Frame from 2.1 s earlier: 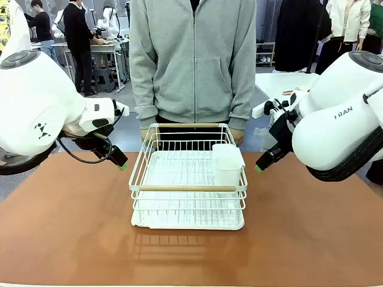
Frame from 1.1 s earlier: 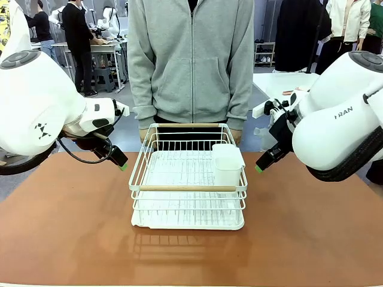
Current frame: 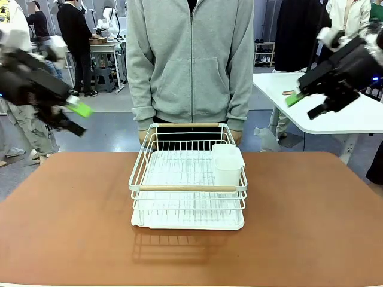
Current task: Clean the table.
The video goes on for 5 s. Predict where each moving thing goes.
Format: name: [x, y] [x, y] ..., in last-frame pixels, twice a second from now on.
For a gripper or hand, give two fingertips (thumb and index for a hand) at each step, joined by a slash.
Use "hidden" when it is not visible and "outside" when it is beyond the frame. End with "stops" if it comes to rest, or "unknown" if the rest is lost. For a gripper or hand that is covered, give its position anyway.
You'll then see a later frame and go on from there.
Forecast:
pink-handled lint roller: [298, 91] [298, 91] [298, 91] [298, 91] [298, 91] [298, 91] [298, 91] [298, 91] [303, 83] [271, 88] [211, 89]
hand on the left: [157, 145]/[154, 149] [158, 145]/[154, 149] [159, 145]/[155, 150] [160, 145]/[156, 150] [160, 145]/[156, 150] [160, 145]/[156, 150] [174, 147]/[169, 153] [202, 142]/[197, 149] [230, 134]/[226, 141] [224, 129]/[219, 134] [190, 110]/[186, 114]
hand on the right: [226, 143]/[230, 148] [227, 143]/[231, 148] [228, 143]/[232, 147] [228, 142]/[232, 147] [227, 140]/[231, 145] [226, 138]/[229, 143] [242, 114]/[245, 119] [274, 94]/[278, 97] [299, 82]/[298, 86] [270, 83]/[270, 88] [210, 76]/[212, 83]
robot's left gripper: [89, 117]/[85, 133] outside/[2, 132] outside outside outside stops
robot's right gripper: [309, 116]/[289, 103] [374, 119]/[368, 87] outside outside outside stops

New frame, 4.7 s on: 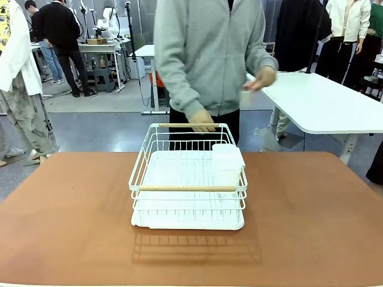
pink-handled lint roller: [248, 95] [187, 84] [127, 89] [80, 112] [81, 114] [80, 113] [75, 112] [72, 111] [69, 109] stops
hand on the left: [214, 129]/[209, 132] [173, 97]/[170, 102] [126, 88]/[119, 93] [80, 107]/[65, 110] [81, 109]/[68, 112] [80, 108]/[67, 111] [75, 107]/[62, 110] [71, 106]/[57, 108] [69, 103]/[54, 106] stops
hand on the right: [247, 85]/[250, 90] [186, 70]/[186, 78] [162, 78]/[161, 87] [192, 115]/[194, 123] [220, 135]/[224, 140] [233, 142]/[237, 147] [223, 139]/[227, 145] [216, 137]/[219, 143] stops
robot's left gripper: outside outside outside outside outside outside outside outside outside outside [25, 73]/[19, 110]

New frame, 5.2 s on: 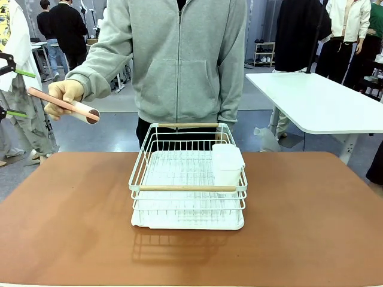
hand on the left: [67, 101]/[53, 105] [66, 102]/[52, 106] [65, 105]/[51, 108] [66, 106]/[51, 108] [67, 106]/[52, 109] [68, 106]/[53, 109] [69, 106]/[54, 109] [69, 106]/[55, 109] [69, 105]/[55, 108] [81, 119]/[70, 122] [116, 140]/[110, 145]
robot's left gripper: [34, 78]/[26, 113] [46, 81]/[33, 113] [53, 96]/[32, 124] [55, 92]/[34, 119] [58, 88]/[38, 116] [58, 89]/[40, 116] [58, 96]/[48, 112] [55, 101]/[53, 105] stops

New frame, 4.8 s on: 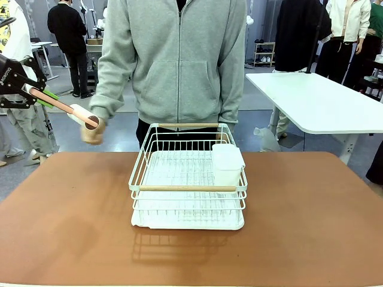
white wire dish rack: [188, 178] [188, 178] [188, 178] [188, 178] [186, 162] [184, 146] [183, 130] [187, 113] [200, 93] [188, 78] [165, 74]
hand on the left: [101, 139]/[94, 143] [138, 143]/[134, 146] [142, 146]/[138, 149] [143, 143]/[139, 149] [149, 133]/[143, 139] [154, 123]/[146, 130] [160, 112]/[150, 120] [161, 96]/[150, 105] [165, 80]/[159, 90] [159, 72]/[152, 81] [141, 69]/[136, 76]
hand on the right: [217, 138]/[220, 144] [217, 138]/[220, 144] [217, 139]/[221, 145] [225, 141]/[229, 146] [227, 131]/[231, 137] [229, 120]/[232, 129] [230, 110]/[234, 120] [235, 97]/[239, 107] [243, 78]/[247, 89] [221, 70]/[225, 80] [191, 67]/[194, 75]

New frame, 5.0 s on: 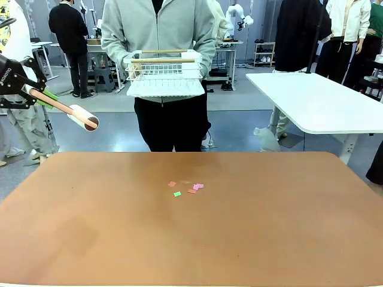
pink-handled lint roller: [68, 111] [67, 127] [67, 143] [78, 150] [89, 157] [114, 167] [129, 171] [132, 172] [136, 175] [142, 178] [153, 179]
white wire dish rack: [165, 74] [176, 74] [186, 75] stops
hand on the left: [141, 69]/[136, 76] [150, 66]/[145, 74] [159, 64]/[155, 73] [159, 63]/[155, 72] [160, 62]/[156, 72] [159, 62]/[155, 72] [158, 63]/[154, 72] [159, 65]/[155, 74] stops
hand on the right: [191, 67]/[194, 75] [202, 65]/[206, 74] [213, 63]/[217, 72] [214, 63]/[217, 72] [214, 62]/[218, 71] [213, 62]/[216, 71] [212, 62]/[216, 72] stops
robot's left gripper: [56, 99]/[51, 106] [41, 119]/[35, 123] [55, 129]/[50, 132] [56, 130]/[52, 133] [75, 142]/[70, 145] [104, 155]/[100, 158] [120, 158]/[116, 161] [121, 159]/[118, 162] [124, 161]/[121, 164] [133, 167]/[129, 170] [142, 167]/[139, 171]

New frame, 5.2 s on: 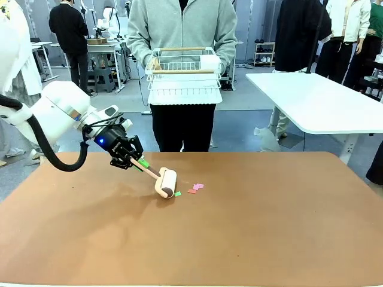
pink-handled lint roller: [157, 179] [170, 179] [181, 181] [194, 182] [207, 182] [215, 177] [213, 160] [183, 153] [137, 139] [89, 129] [54, 127]
red paper scrap: hidden hidden [193, 175] hidden hidden [229, 172] [228, 156] [201, 152] [157, 141] [109, 133] [74, 132]
green paper scrap: [177, 194] hidden hidden [205, 185] hidden hidden hidden hidden hidden hidden hidden
red paper scrap: [192, 191] [192, 191] hidden hidden [220, 182] hidden hidden hidden hidden hidden hidden
pink paper scrap: [198, 187] [198, 187] [198, 187] hidden [215, 178] hidden hidden hidden hidden hidden hidden
robot's left gripper: [147, 168]/[144, 171] [159, 169]/[155, 173] [170, 171]/[167, 174] [182, 172]/[179, 176] [198, 172]/[194, 176] [207, 166]/[203, 169] [206, 147]/[202, 151] [174, 138]/[168, 141] [137, 119]/[131, 123] [69, 112]/[62, 114] [46, 112]/[39, 114]

